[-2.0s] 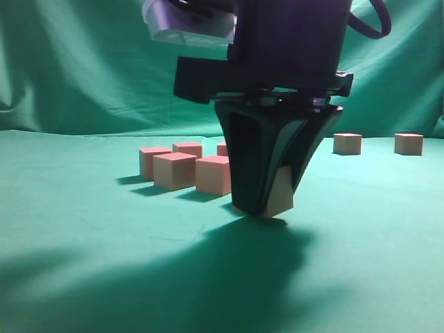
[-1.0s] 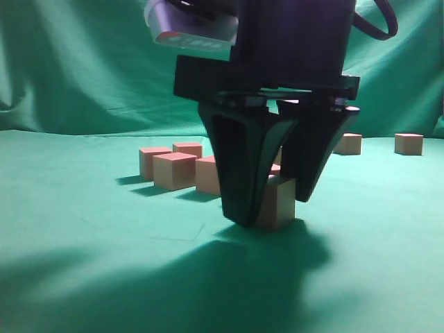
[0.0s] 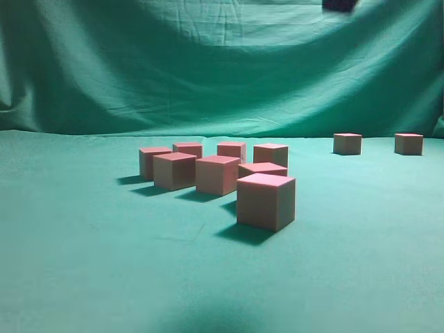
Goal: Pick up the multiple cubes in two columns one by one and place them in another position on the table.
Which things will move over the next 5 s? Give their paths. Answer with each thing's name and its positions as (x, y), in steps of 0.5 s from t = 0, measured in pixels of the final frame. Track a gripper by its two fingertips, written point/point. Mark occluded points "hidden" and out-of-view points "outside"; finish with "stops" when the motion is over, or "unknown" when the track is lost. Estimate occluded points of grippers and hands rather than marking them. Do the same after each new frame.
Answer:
pink cube: (347, 144) (347, 144) (347, 144) (346, 144) (343, 144) (340, 144) (338, 65) hidden (271, 7) (232, 60) (169, 148)
black robot gripper: outside outside outside (339, 90)/(389, 87) (334, 116)/(372, 113) (329, 142)/(355, 138) (325, 71)/(349, 68) outside (246, 3)/(297, 15) (210, 65)/(256, 65) (149, 170)/(189, 147)

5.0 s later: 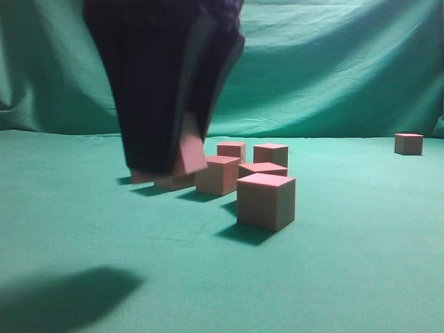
pink cube: (169, 148) (176, 184) (179, 203) (176, 205) (177, 206) (179, 207) (185, 212) stops
black robot gripper: (149, 170)/(189, 147) (162, 205)/(193, 181) (168, 225)/(193, 201) (164, 227)/(191, 203) (164, 228)/(191, 204) (165, 230)/(193, 205) (171, 253)/(210, 210) (123, 139)/(185, 114) outside (406, 38)/(443, 36) (392, 104)/(441, 102)

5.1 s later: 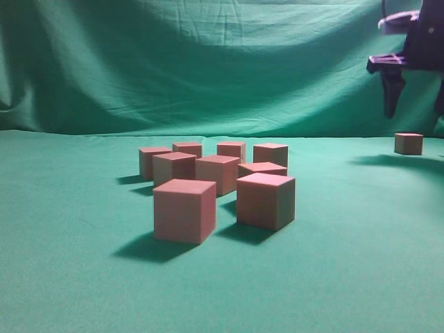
pink cube: (409, 144) (408, 142) (399, 108) (390, 73) (377, 1) hidden (40, 36) (96, 116) (102, 153) (117, 186) (110, 189)
black robot gripper: (389, 116)/(441, 114) (379, 140)/(427, 139) (377, 108)/(416, 104) (374, 75)/(405, 69) outside outside (1, 33)/(78, 26) (64, 123)/(119, 108) (72, 162)/(122, 150) (88, 197)/(138, 178) (81, 199)/(131, 182)

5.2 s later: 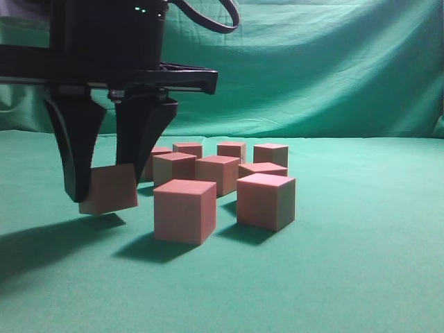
pink cube: (106, 189) (109, 195) (112, 203) stops
black robot gripper: (77, 198)/(127, 182) (72, 204)/(132, 186) (61, 207)/(144, 189) (39, 184)/(144, 163) outside outside outside outside outside outside outside

